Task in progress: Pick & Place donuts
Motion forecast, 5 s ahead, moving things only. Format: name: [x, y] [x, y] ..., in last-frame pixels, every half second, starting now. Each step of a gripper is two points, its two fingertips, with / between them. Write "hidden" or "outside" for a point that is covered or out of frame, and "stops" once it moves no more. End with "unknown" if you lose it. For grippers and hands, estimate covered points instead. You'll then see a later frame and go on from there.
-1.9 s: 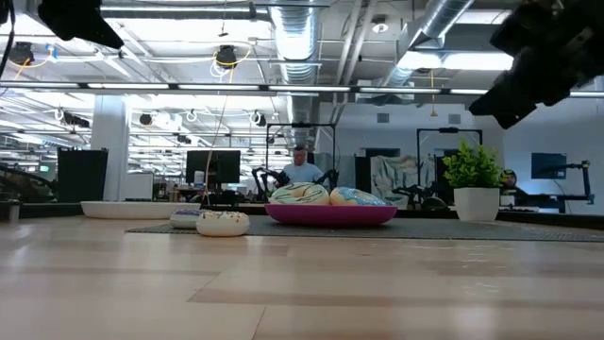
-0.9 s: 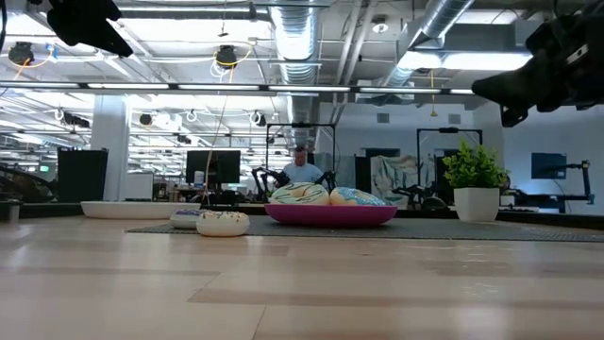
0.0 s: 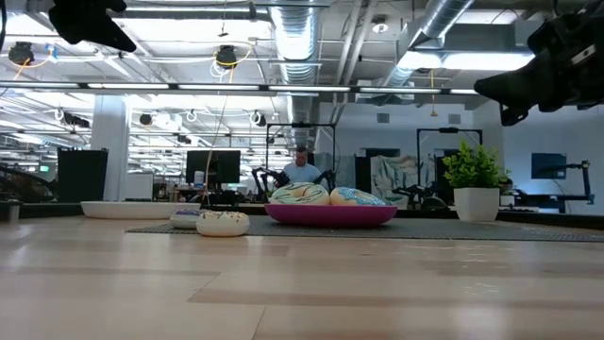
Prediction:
robot's left gripper: [136, 48]/[126, 10] [111, 75]/[87, 21] [117, 103]/[123, 55] [35, 155]/[89, 116] outside outside outside outside outside outside outside

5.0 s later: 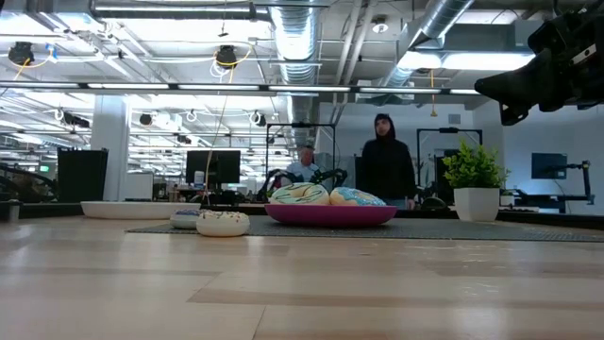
pale green donut: hidden hidden hidden hidden hidden hidden [80, 169] [152, 166] [149, 178] [143, 195] hidden
robot's left gripper: outside outside outside outside outside outside [82, 176]/[114, 169] [144, 176]/[170, 167] [133, 187]/[157, 181] [127, 201]/[149, 200] [132, 204]/[154, 203]

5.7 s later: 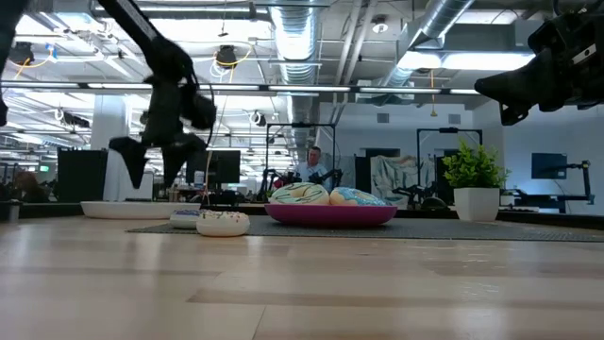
purple iced donut: [192, 219] [192, 219] [192, 219] [192, 219] [192, 219] [192, 219] [193, 219] [197, 219] [197, 219] [197, 211] [179, 178]
robot's left gripper: [132, 190]/[162, 189] [170, 116]/[200, 113] [191, 89]/[218, 69] [183, 137]/[196, 141] [189, 182]/[201, 195] [194, 207]/[205, 216] [203, 217]/[208, 226] [204, 227]/[209, 234] [203, 229]/[207, 235] [203, 230]/[205, 235] [203, 178]/[208, 177]

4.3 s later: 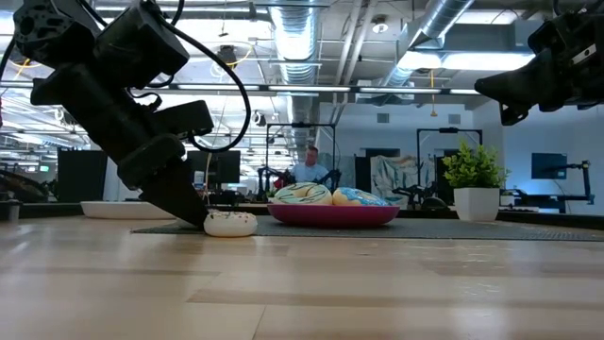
purple iced donut: [197, 219] [196, 198] [154, 148] [110, 183] [102, 194] hidden hidden hidden hidden hidden hidden
robot's left gripper: [203, 230]/[206, 235] [206, 208]/[209, 210] [166, 156]/[178, 154] [98, 178]/[121, 180] [104, 196]/[127, 196] [105, 193]/[128, 195] [106, 202]/[129, 204] [102, 206]/[134, 210] [124, 196]/[155, 196] [145, 168]/[173, 168] [189, 124]/[197, 105]

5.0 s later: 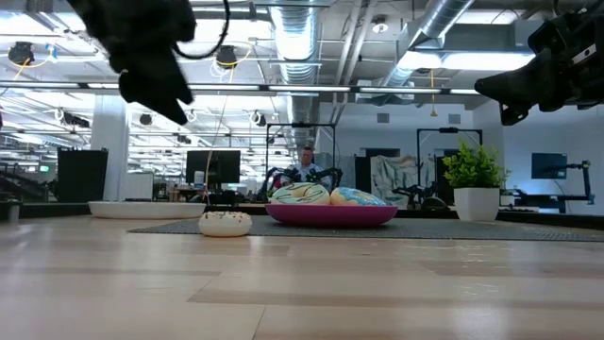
white sprinkled donut: [226, 224] [226, 224] [226, 224] [226, 224] [230, 224] [231, 224] [237, 198] [258, 119] [193, 124] [137, 182] [127, 189]
robot's left gripper: [189, 124]/[197, 105] [198, 169]/[189, 161] [230, 200]/[217, 210] [233, 205]/[217, 218] [254, 217]/[244, 229] [243, 224]/[230, 237] [238, 229]/[230, 237] [262, 137]/[267, 129] [174, 132]/[189, 131] [132, 190]/[150, 192] [115, 192]/[134, 195]

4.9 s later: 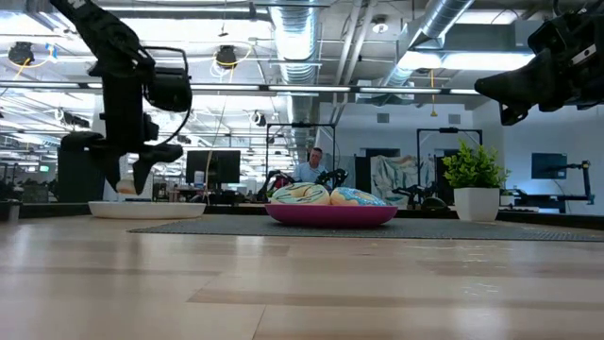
white sprinkled donut: [128, 187] [120, 197] hidden hidden hidden hidden hidden hidden hidden hidden hidden
robot's left gripper: [120, 192]/[139, 195] [112, 201]/[130, 204] [120, 209]/[140, 212] [127, 199]/[153, 201] [159, 151]/[183, 140] [222, 58]/[225, 32] [220, 32]/[214, 5] outside [147, 37]/[147, 37] [133, 60]/[133, 60] [147, 73]/[147, 73]

